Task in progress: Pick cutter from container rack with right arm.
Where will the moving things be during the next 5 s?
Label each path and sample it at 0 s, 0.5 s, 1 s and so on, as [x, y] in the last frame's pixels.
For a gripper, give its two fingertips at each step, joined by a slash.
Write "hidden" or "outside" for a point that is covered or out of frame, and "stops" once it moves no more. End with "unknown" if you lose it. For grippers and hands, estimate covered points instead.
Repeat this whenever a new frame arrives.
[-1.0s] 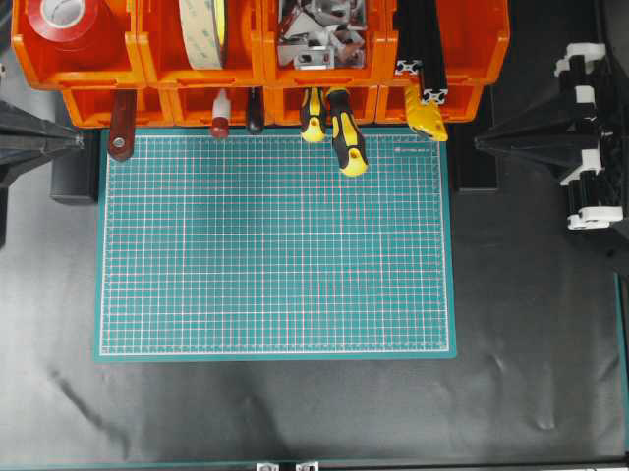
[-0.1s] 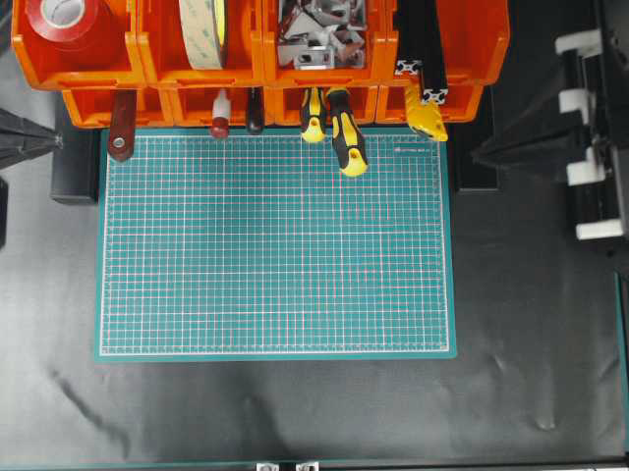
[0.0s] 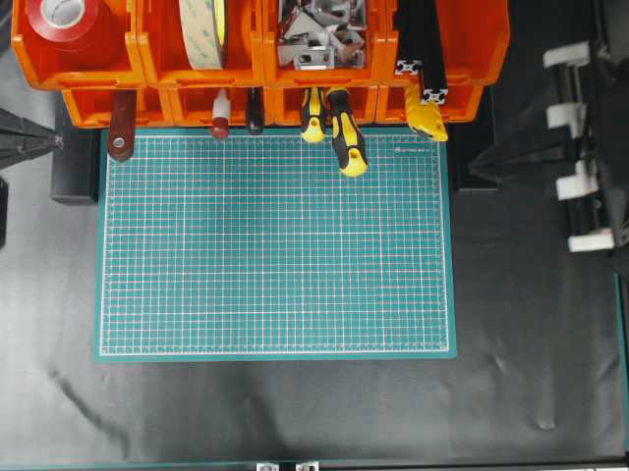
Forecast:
yellow utility cutter: [419, 99] [419, 99] [419, 99] [419, 99] [419, 99] [419, 99] [416, 102] [415, 124] [430, 187] [384, 277] [323, 303]
robot's left gripper: [43, 120]/[42, 129] [44, 121]/[43, 131] [45, 122]/[44, 132] [46, 128]/[45, 137] [46, 128]/[45, 137] [46, 128]/[44, 138] [45, 128]/[44, 138] [46, 128]/[44, 138] [40, 127]/[39, 136] [25, 121]/[24, 131] [22, 122]/[21, 132]
robot's right gripper: [474, 181]/[472, 168] [452, 164]/[454, 152] [456, 171]/[459, 159] [441, 193]/[452, 126] [429, 163]/[440, 99] [419, 157]/[427, 95] [415, 149]/[422, 111] [414, 155]/[421, 125] [431, 226]/[439, 189] [408, 352]/[408, 316] [329, 353]/[319, 332]

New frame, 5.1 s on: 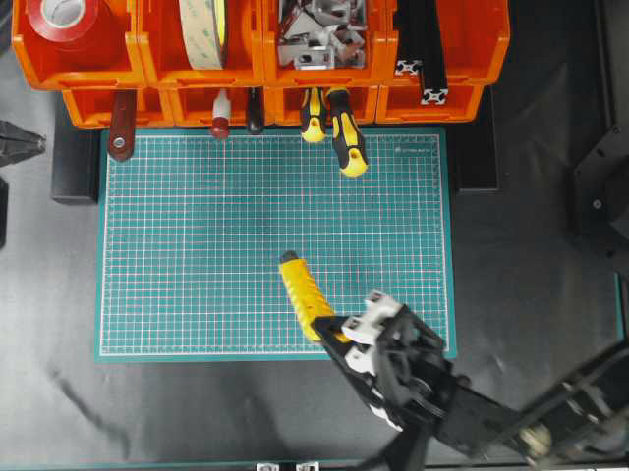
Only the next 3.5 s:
yellow utility cutter: [310, 299] [274, 276] [270, 248] [271, 249] [275, 250] [281, 252] [285, 253] [286, 253]
robot's left gripper: [21, 123]/[20, 133] [15, 123]/[13, 133] [17, 124]/[15, 134] [16, 123]/[14, 133] [15, 123]/[13, 133] [14, 123]/[12, 133] [16, 125]/[14, 135] [29, 143]/[27, 152]
robot's right gripper: [322, 348]/[310, 329] [293, 314]/[278, 297] [288, 286]/[273, 268] [294, 289]/[279, 271] [299, 298]/[285, 279] [315, 314]/[289, 264] [315, 327]/[304, 262] [379, 322]/[369, 245]

